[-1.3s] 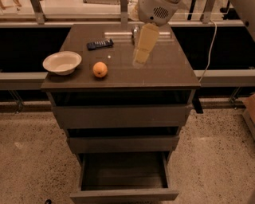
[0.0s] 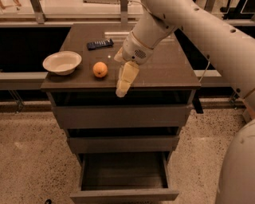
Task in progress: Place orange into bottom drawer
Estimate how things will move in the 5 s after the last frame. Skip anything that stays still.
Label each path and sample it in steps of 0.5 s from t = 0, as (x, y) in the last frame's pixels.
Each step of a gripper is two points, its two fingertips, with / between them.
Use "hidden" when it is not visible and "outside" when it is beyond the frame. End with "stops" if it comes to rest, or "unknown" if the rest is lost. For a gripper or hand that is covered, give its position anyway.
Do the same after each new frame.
orange: (100, 70) (100, 70) (100, 70) (100, 70) (100, 70) (100, 70) (100, 70) (100, 67) (100, 58) (118, 67) (137, 83)
robot gripper: (120, 95)/(115, 59) (112, 88)/(107, 51) (107, 84)/(104, 48) (104, 83)/(101, 48) (102, 85)/(102, 50) (100, 84)/(101, 54) (98, 81)/(99, 60) (97, 76)/(98, 61) (97, 68)/(98, 51) (114, 79)/(117, 58) (132, 96)/(135, 75)

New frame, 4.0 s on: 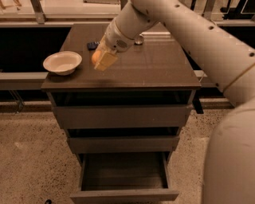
orange: (100, 58) (118, 67) (137, 83) (133, 90) (129, 111) (133, 123) (134, 129) (133, 133) (131, 141) (130, 148) (127, 151)
robot gripper: (97, 68)/(98, 51) (114, 79)/(117, 58) (132, 96)/(135, 75) (128, 101)/(132, 81) (124, 120)/(128, 103) (127, 131)/(132, 115) (128, 136)/(132, 121) (128, 141)/(131, 125) (127, 149)/(128, 133) (127, 156)/(127, 141) (124, 159)/(124, 144)

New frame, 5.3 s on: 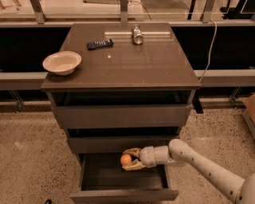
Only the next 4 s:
orange: (126, 160) (127, 161) (124, 162) (123, 163) (122, 165) (127, 164) (127, 164) (127, 166) (126, 168)
robot gripper: (123, 167)/(124, 153) (124, 168)/(125, 154) (121, 169)/(122, 155) (119, 170)/(122, 156) (118, 171)/(121, 158) (123, 169)/(126, 157) (124, 170)/(126, 158) (123, 172)/(126, 157) (122, 173)/(126, 156)

